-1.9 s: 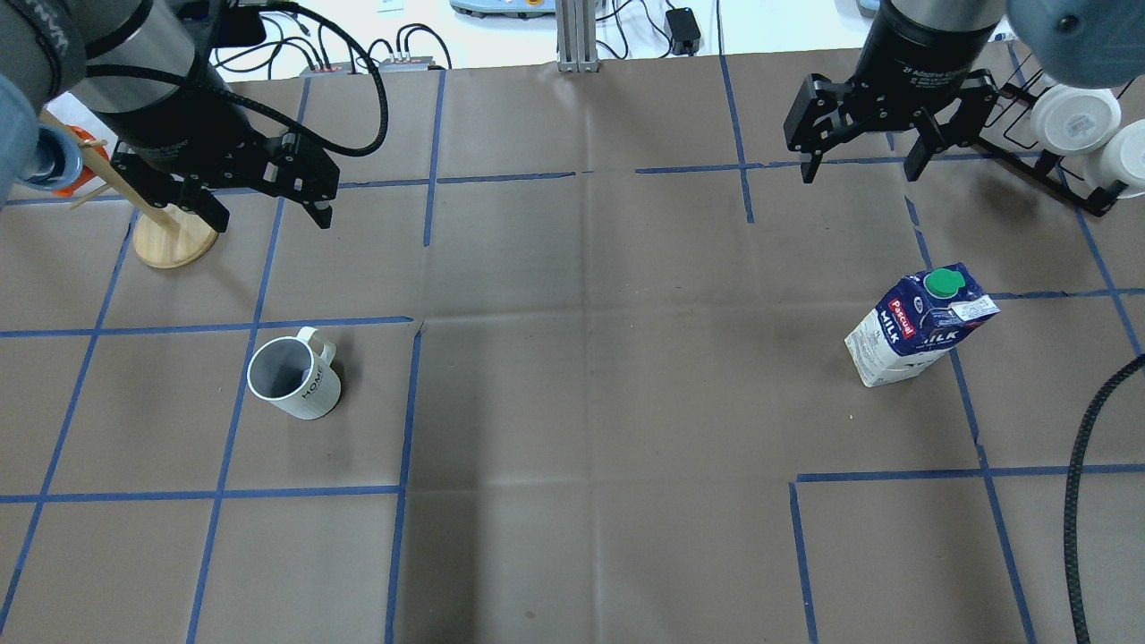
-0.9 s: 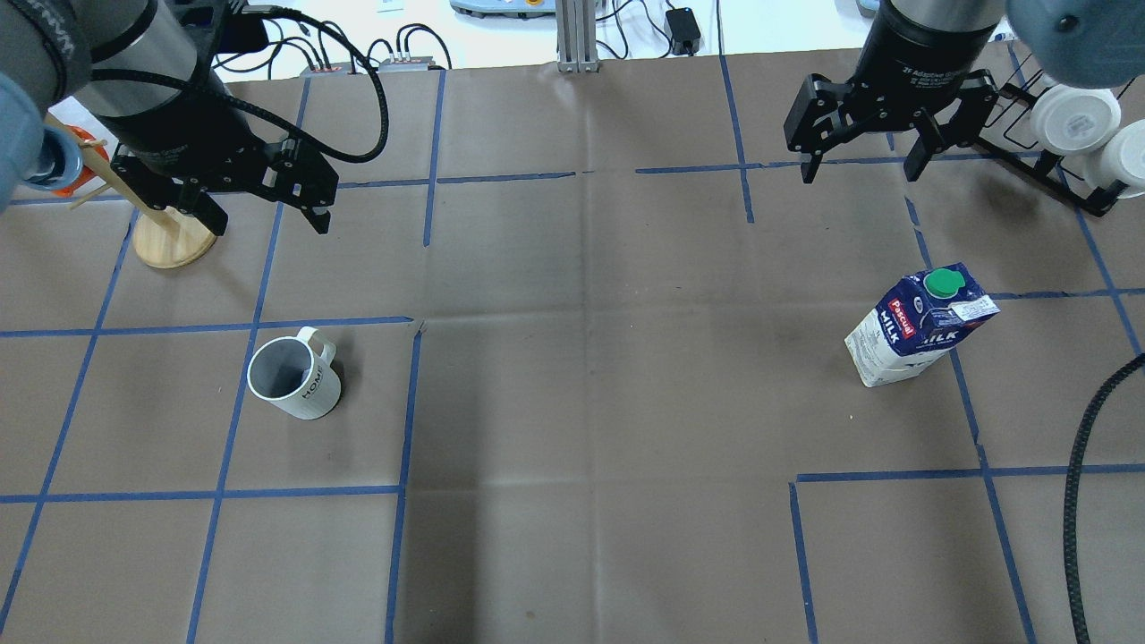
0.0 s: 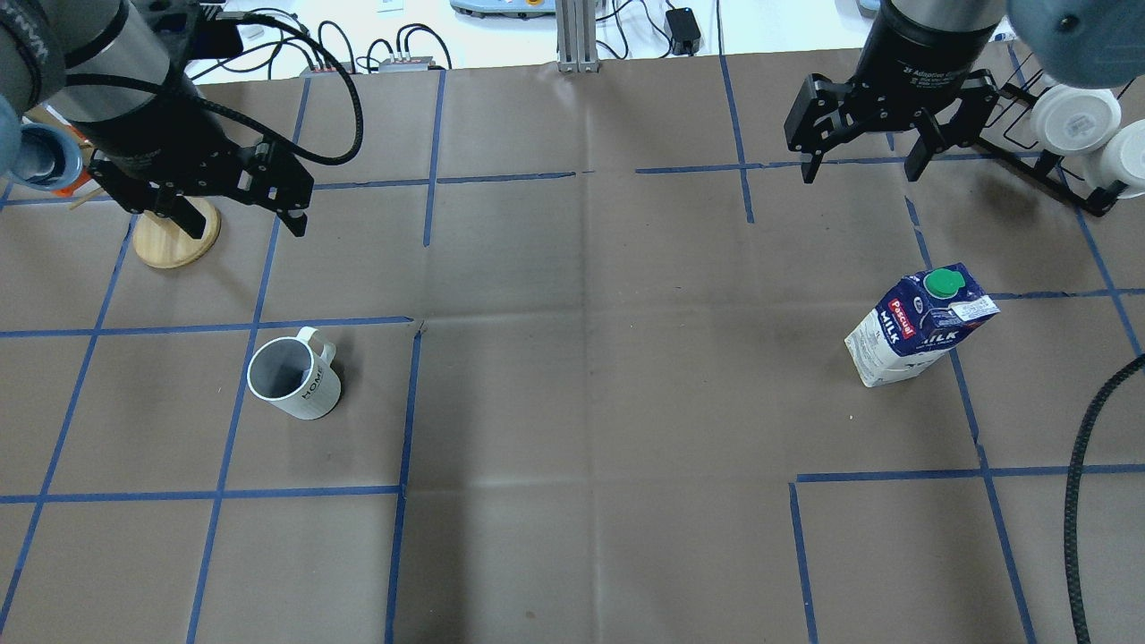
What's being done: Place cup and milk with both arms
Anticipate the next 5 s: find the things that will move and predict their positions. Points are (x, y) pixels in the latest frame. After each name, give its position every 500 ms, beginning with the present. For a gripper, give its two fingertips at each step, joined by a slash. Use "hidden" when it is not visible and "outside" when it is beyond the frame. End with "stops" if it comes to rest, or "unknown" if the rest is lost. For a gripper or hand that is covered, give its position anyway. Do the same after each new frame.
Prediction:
white mug: (295, 374) (295, 374) (295, 374) (295, 374) (295, 374) (295, 374) (297, 363) (300, 349) (320, 325) (400, 269) (476, 227)
robot's left gripper: (204, 233)/(297, 230) (161, 273)/(245, 267) (180, 310)/(253, 309) (197, 325)/(265, 324) (214, 350)/(279, 348) (218, 365)/(281, 364) (249, 384)/(274, 383) (263, 377)/(266, 377) (272, 333)/(275, 332) (352, 281)/(355, 281) (448, 224)/(451, 224)

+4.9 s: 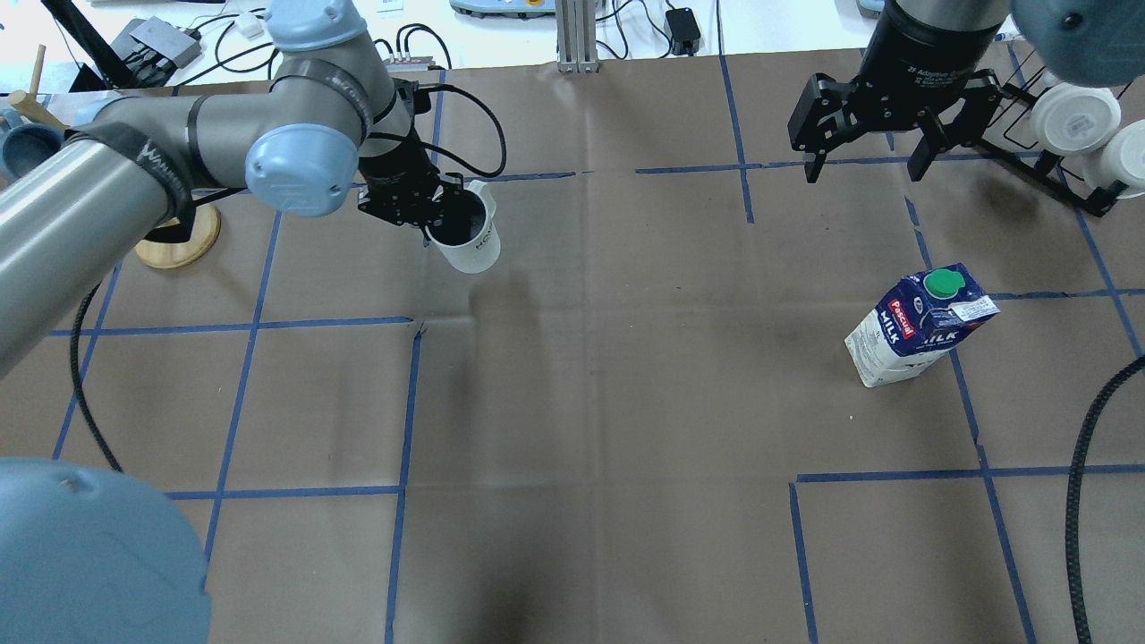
white mug: (465, 229) (516, 218) (538, 225) (542, 226) stops
robot's left gripper: (432, 234)/(435, 233) (488, 217)/(491, 217) (505, 230)/(508, 229) (517, 226)/(520, 225) (521, 228)/(524, 228) (509, 230)/(538, 226) (468, 202)/(534, 193) (377, 184)/(462, 181) (269, 243)/(367, 242) (234, 267)/(335, 264) (219, 273)/(321, 270)
robot's right gripper: (814, 175)/(909, 174) (815, 175)/(910, 173) (817, 175)/(912, 173) (818, 175)/(912, 174) (818, 175)/(912, 173) (818, 175)/(912, 173) (817, 175)/(912, 173) (830, 178)/(924, 173) (916, 200)/(1007, 189) (949, 224)/(1033, 211) (926, 268)/(1001, 248)

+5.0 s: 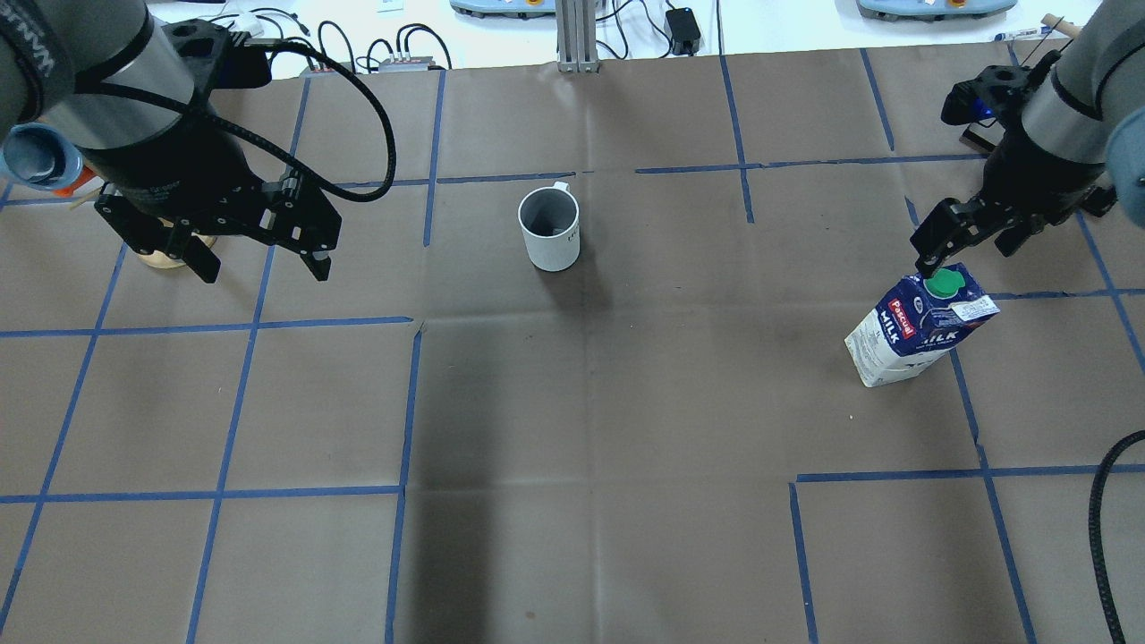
blue and white milk carton: (918, 326) (918, 326) (918, 326) (918, 326) (918, 326) (921, 318) (924, 285) (887, 243) (792, 195) (702, 169) (631, 184)
robot's left gripper: (221, 275)/(323, 273) (237, 287)/(332, 293) (221, 276)/(317, 283) (220, 273)/(317, 277) (209, 263)/(306, 267) (204, 271)/(301, 272) (204, 267)/(302, 267) (202, 258)/(300, 258) (197, 258)/(296, 259) (196, 275)/(295, 276) (202, 289)/(300, 290)
robot's right gripper: (925, 269)/(1000, 249) (911, 291)/(981, 269) (902, 304)/(970, 283) (902, 294)/(970, 272) (907, 296)/(956, 280) (916, 289)/(950, 278) (925, 251)/(961, 240) (901, 191)/(939, 185) (795, 129)/(832, 125) (683, 120)/(718, 120) (618, 142)/(653, 142)

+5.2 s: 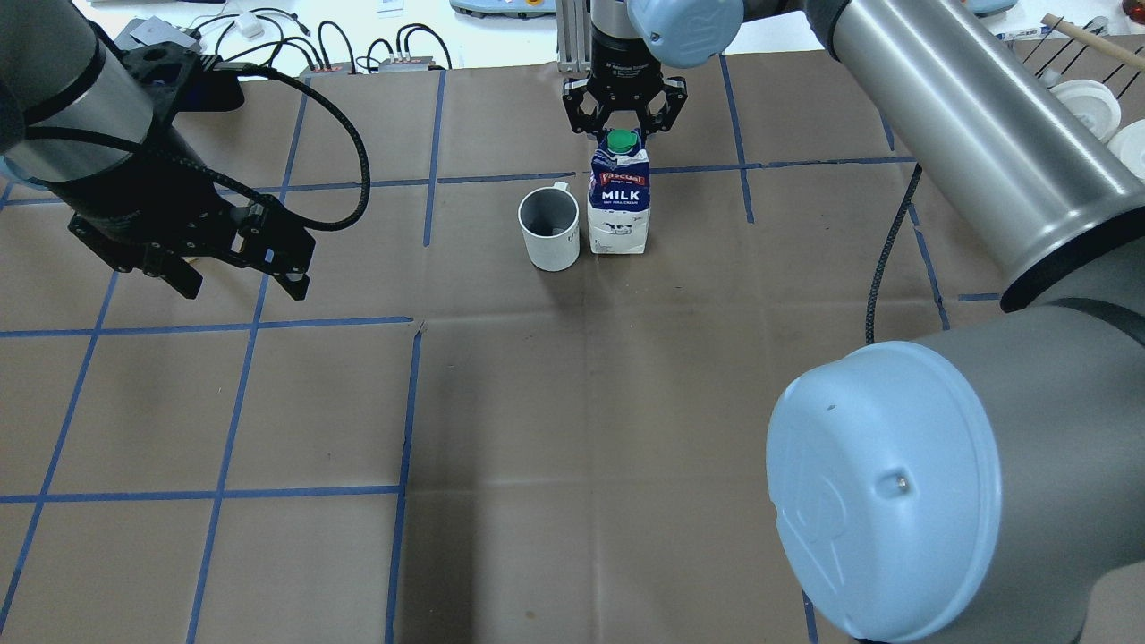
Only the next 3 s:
robot's left gripper: (202, 290)/(300, 291) (205, 293)/(302, 294) (207, 324)/(304, 324) (207, 327)/(304, 327) (210, 292)/(306, 293) (208, 273)/(304, 274) (205, 272)/(302, 274)
robot's right gripper: (607, 151)/(642, 151) (604, 160)/(640, 159) (600, 141)/(665, 141) (646, 101)/(725, 96) (771, 108)/(859, 97) (798, 181)/(889, 171) (794, 206)/(888, 202)

